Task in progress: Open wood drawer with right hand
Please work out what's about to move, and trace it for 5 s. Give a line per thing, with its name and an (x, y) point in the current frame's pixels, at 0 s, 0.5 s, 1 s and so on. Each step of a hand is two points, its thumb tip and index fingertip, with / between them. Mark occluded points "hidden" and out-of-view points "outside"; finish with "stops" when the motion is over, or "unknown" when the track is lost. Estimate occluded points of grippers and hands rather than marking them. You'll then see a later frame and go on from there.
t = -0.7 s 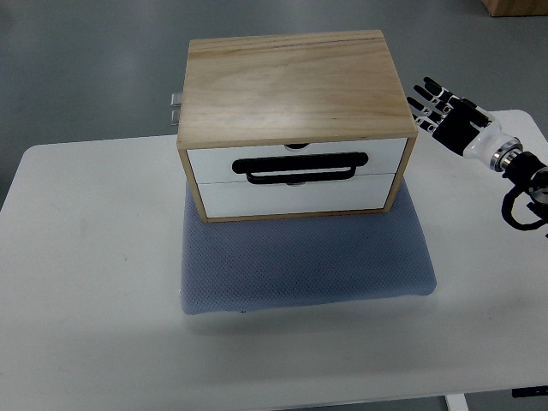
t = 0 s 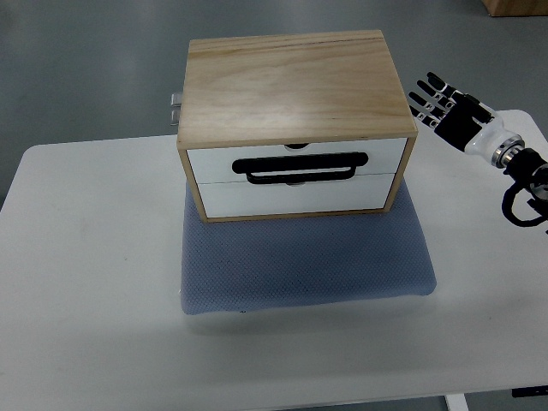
white-front wooden drawer with black handle: (297, 160) (297, 160) (297, 160) (297, 160) (297, 160) (297, 160) (297, 160) (297, 160) (297, 160) (297, 165) (298, 176)
black and white robot hand: (454, 95)/(429, 74) (467, 90)/(441, 67) (492, 83)/(467, 53) (507, 72)/(496, 22) (447, 108)/(413, 30) (396, 153)/(341, 68) (378, 181)/(319, 107) (359, 210)/(297, 146) (350, 223)/(289, 163) (348, 238)/(288, 176) (349, 263)/(282, 199)

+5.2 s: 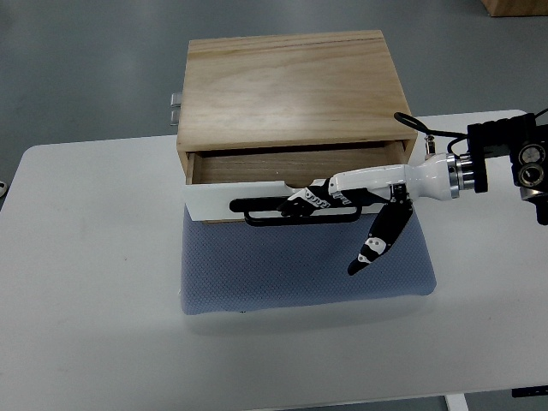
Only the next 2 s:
black and white robot hand: (349, 273)/(278, 209) (356, 287)/(276, 220) (385, 193)/(312, 110) outside (475, 76)/(460, 48)

